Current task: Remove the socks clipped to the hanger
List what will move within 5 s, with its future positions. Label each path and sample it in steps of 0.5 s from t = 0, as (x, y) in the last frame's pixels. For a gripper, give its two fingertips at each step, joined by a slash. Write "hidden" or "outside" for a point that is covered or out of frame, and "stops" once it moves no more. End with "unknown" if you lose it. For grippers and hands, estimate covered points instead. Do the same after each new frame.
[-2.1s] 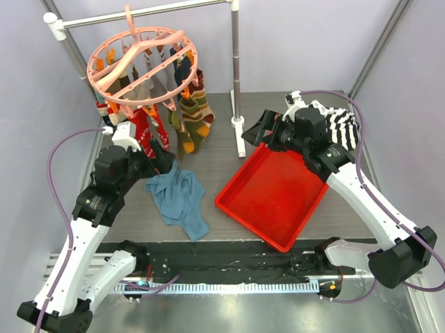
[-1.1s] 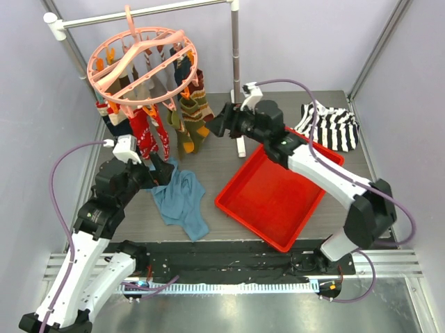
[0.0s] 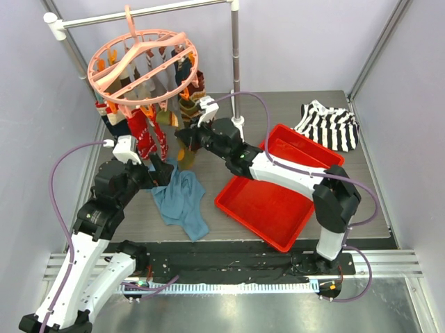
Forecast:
olive striped sock: (178, 139) (175, 148) (183, 151) (186, 151) (188, 151) (187, 151) (186, 152) (185, 152) (184, 152) (185, 157) (192, 166)
red and white patterned sock: (158, 132) (154, 134) (150, 135) (150, 136) (154, 136) (161, 135) (159, 135) (157, 137) (155, 137) stops
robot's left gripper: (148, 167)/(172, 165) (156, 162)/(179, 161) (152, 147)/(175, 141) (147, 132)/(171, 124) (150, 124)/(172, 115) (156, 119)/(177, 110) (160, 110)/(179, 102) (167, 110)/(178, 105) (155, 107)/(174, 101) (154, 106)/(164, 103) (158, 105)/(160, 105)
robot's right gripper: (177, 133)/(177, 133) (172, 137)/(172, 137) (184, 147)/(184, 147) (186, 145)/(186, 145) (185, 147)/(185, 147) (185, 148)/(185, 148) (186, 150)/(186, 150) (185, 152)/(185, 152) stops

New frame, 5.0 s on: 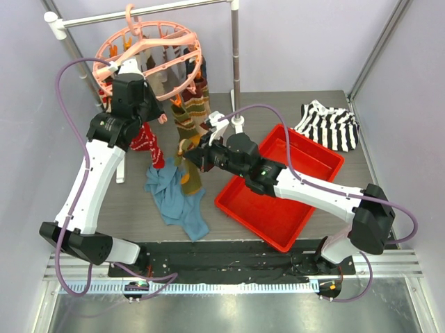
pink round clip hanger: (148, 62) (158, 62) (160, 63) (160, 63) (161, 63) (157, 64) stops
olive striped sock: (188, 166) (221, 159) (262, 146) (269, 164) (277, 182) stops
olive striped sock: (187, 128) (193, 131) (194, 132) (194, 133) (195, 133) (195, 131) (188, 142) (189, 138) (189, 140) (192, 143) (192, 144)
red and white patterned sock: (152, 139) (154, 139) (155, 139) (155, 139) (155, 139) (160, 137) (157, 135) (158, 133) (143, 132) stops
red and white patterned sock: (138, 127) (142, 127) (142, 126) (142, 126) (143, 126) (147, 126) (144, 129) (139, 128) (130, 124) stops
robot's left gripper: (158, 105)/(159, 105) (165, 106)/(166, 106) (166, 106)/(167, 106) (166, 106)/(168, 106) (167, 107)/(169, 106) (157, 111)/(180, 107) (152, 130)/(178, 130) (170, 141)/(191, 141) (185, 136)/(187, 135) (192, 141)/(193, 141) (192, 143)/(193, 143)
robot's right gripper: (185, 154)/(185, 154) (221, 149)/(221, 149) (276, 140)/(276, 140) (246, 141)/(267, 140) (195, 132)/(211, 123) (190, 119)/(190, 119) (185, 122)/(185, 122) (181, 123)/(182, 123) (182, 124)/(183, 124) (185, 120)/(201, 118) (184, 102)/(203, 99)

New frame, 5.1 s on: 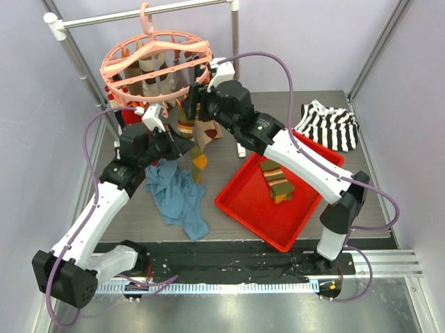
olive striped sock: (192, 144) (193, 144) (193, 145) (192, 146) (190, 146) (190, 146) (190, 146) (188, 148) (186, 149) (185, 157) (184, 161)
robot's left gripper: (192, 143)/(193, 143) (192, 144)/(193, 144) (192, 144)/(193, 144) (191, 146)/(191, 146) (190, 147)/(190, 147) (189, 146)/(189, 146) (189, 146)/(190, 146) (189, 146)/(190, 146) (187, 149)/(188, 149) (183, 159)/(184, 159) (183, 159)/(183, 158)
robot's right gripper: (182, 104)/(201, 100) (173, 103)/(192, 98) (182, 102)/(186, 101) (177, 103)/(194, 99) (177, 97)/(196, 94) (171, 101)/(193, 97) (174, 98)/(194, 95) (183, 96)/(188, 95) (179, 96)/(184, 96) (171, 108)/(188, 105) (188, 147)/(207, 136)

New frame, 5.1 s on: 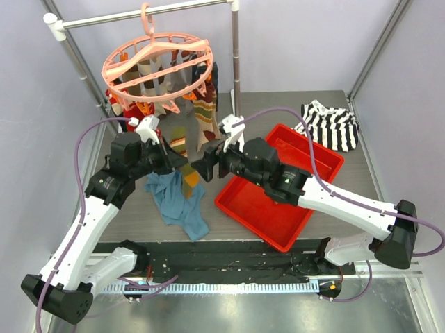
olive striped sock: (184, 162) (189, 158) (228, 156) (274, 175) (299, 193) stops
red and white patterned sock: (151, 130) (160, 131) (167, 130) (173, 130) (180, 132) (184, 131) (185, 129) (184, 132) (185, 141) (184, 143) (181, 144)
red and white patterned sock: (136, 126) (146, 129) (153, 129) (159, 129) (163, 129) (166, 131) (169, 130) (172, 130) (176, 131) (176, 132) (172, 132)
robot's left gripper: (186, 159)/(186, 159) (192, 154)/(193, 154) (178, 154)/(198, 153) (164, 160)/(187, 160) (145, 158)/(171, 156) (140, 159)/(166, 156) (141, 160)/(166, 157) (143, 160)/(168, 158) (154, 157)/(178, 157) (170, 149)/(191, 149) (186, 145)/(186, 145)
robot's right gripper: (192, 163)/(209, 151) (197, 174)/(200, 172) (233, 151)/(233, 151) (292, 150)/(293, 150) (260, 147)/(276, 147) (189, 140)/(204, 132) (181, 126)/(187, 124) (183, 125)/(183, 125) (183, 127)/(183, 127) (181, 127)/(181, 127) (181, 131)/(181, 131)

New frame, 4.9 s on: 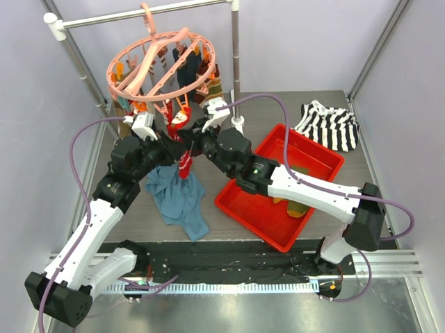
red and white patterned sock: (181, 144) (180, 147) (181, 149) (179, 149) (178, 150) (177, 150) (177, 150) (177, 149) (177, 149) (177, 152) (173, 167)
red and white patterned sock: (173, 132) (165, 132) (157, 132) (152, 132) (149, 131) (149, 132) (153, 132) (154, 132) (157, 130) stops
robot's left gripper: (184, 145)/(187, 145) (185, 151)/(186, 151) (187, 153)/(187, 153) (186, 154)/(187, 154) (186, 154)/(186, 154) (185, 153)/(185, 153) (184, 153)/(184, 153) (184, 153)/(185, 153) (184, 152)/(185, 152) (184, 154)/(184, 154) (178, 162)/(178, 162)
robot's right gripper: (180, 130)/(180, 130) (183, 115)/(203, 112) (168, 109)/(191, 102) (159, 110)/(179, 101) (152, 115)/(171, 104) (149, 116)/(167, 106) (155, 104)/(165, 100) (153, 105)/(168, 99) (158, 104)/(171, 100) (164, 101)/(169, 100) (163, 103)/(168, 101)

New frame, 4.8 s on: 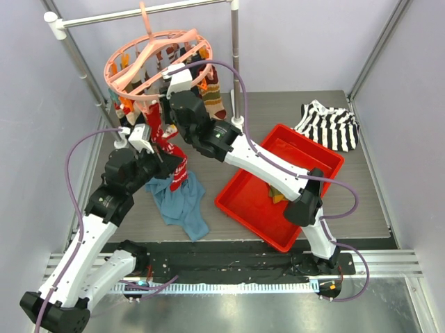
red and white patterned sock: (175, 157) (175, 171) (181, 171) (187, 169) (207, 164) (262, 164) (274, 171) (276, 178) stops
red and white patterned sock: (157, 130) (161, 131) (164, 131) (168, 130) (173, 129) (177, 130) (179, 129) (180, 129) (179, 129) (178, 129) (175, 134)
robot's left gripper: (180, 158)/(181, 158) (177, 166)/(177, 165) (179, 164)/(180, 164) (195, 169)/(195, 169) (196, 165)/(202, 168) (166, 137)/(187, 133) (168, 127)/(188, 122) (172, 121)/(188, 117) (166, 124)/(185, 118) (156, 115)/(174, 108) (153, 109)/(170, 102)
robot's right gripper: (163, 101)/(168, 100) (159, 109)/(175, 105) (185, 153)/(202, 140) (192, 185)/(203, 166) (204, 169)/(204, 169) (260, 161)/(260, 161) (279, 166)/(296, 168) (261, 149)/(278, 149) (208, 129)/(223, 121) (176, 130)/(189, 119) (176, 125)/(176, 125)

